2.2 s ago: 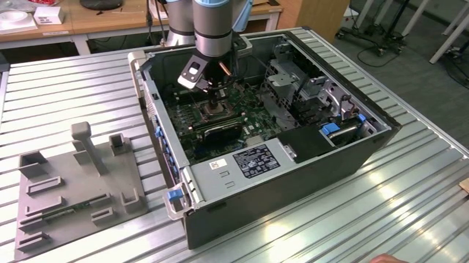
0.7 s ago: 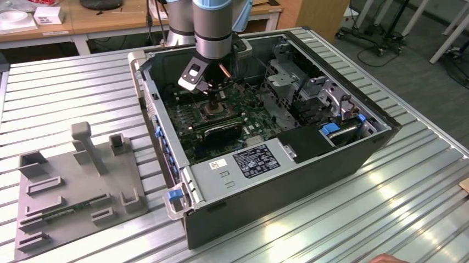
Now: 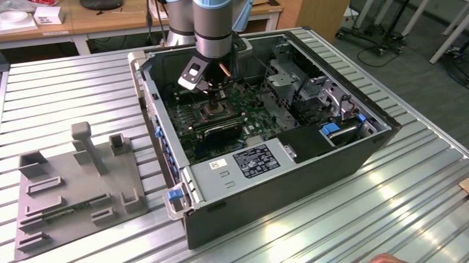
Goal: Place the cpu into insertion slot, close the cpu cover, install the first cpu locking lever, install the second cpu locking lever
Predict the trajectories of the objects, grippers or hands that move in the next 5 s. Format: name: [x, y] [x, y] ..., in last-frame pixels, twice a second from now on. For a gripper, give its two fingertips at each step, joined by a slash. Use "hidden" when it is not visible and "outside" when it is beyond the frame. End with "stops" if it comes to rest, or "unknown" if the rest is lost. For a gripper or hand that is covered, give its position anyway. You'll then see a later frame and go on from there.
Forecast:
gripper: [216, 109]/[216, 109] [216, 106]/[216, 106] [216, 104]/[216, 104] [216, 104]/[216, 104] [216, 104]/[216, 104] [216, 104]/[216, 104] [216, 103]/[216, 103] [216, 101]/[216, 101] [217, 98]/[217, 98] stops

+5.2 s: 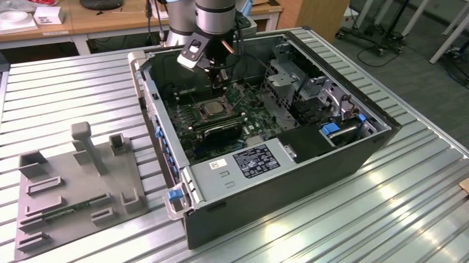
gripper: [217, 95]/[217, 95] [217, 93]/[217, 93] [217, 93]/[217, 93] [218, 93]/[218, 92] [221, 92]/[221, 92] [226, 91]/[226, 90] [231, 89]/[231, 89] [235, 88]/[235, 88] [239, 87]/[239, 87] [242, 86]/[242, 86] [244, 86]/[244, 86]

